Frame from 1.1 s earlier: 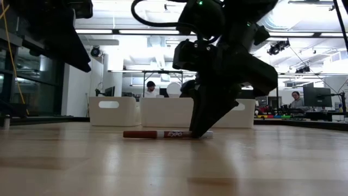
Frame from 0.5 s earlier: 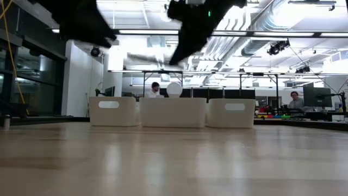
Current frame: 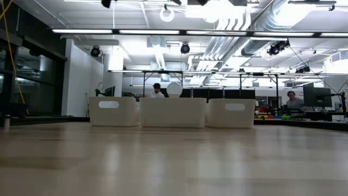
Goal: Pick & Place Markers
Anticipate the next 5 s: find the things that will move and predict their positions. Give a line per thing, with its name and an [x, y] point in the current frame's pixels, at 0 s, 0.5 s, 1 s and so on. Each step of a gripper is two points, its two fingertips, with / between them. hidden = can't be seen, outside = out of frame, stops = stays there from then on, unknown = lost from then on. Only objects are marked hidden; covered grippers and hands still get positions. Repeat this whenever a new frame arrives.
brown Expo marker: hidden hidden hidden hidden hidden hidden [139, 48] [128, 69] [123, 89] [126, 98] hidden
robot's left gripper: outside outside outside outside outside outside [154, 17]/[155, 16] [132, 71]/[134, 70] [124, 96]/[126, 95] [124, 100]/[126, 100] [117, 104]/[124, 104]
robot's right gripper: outside outside outside outside outside outside outside/[202, 1] [240, 4]/[240, 8] [252, 9]/[251, 12] [254, 10]/[253, 14] [256, 11]/[254, 14]

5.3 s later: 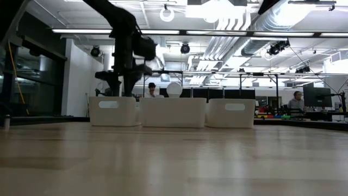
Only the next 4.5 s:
robot's left gripper: [117, 102]/[127, 101] [118, 72]/[125, 70] [108, 69]/[114, 60] [99, 84]/[103, 74] [98, 72]/[100, 61] [97, 61]/[97, 49] [96, 63]/[92, 54] [95, 69]/[92, 63] stops
robot's right gripper: [261, 12]/[259, 15] [290, 15]/[288, 19] [304, 29]/[303, 35] [288, 3]/[284, 13] [279, 0]/[272, 12] [278, 26]/[271, 34] [278, 44]/[271, 52] stops

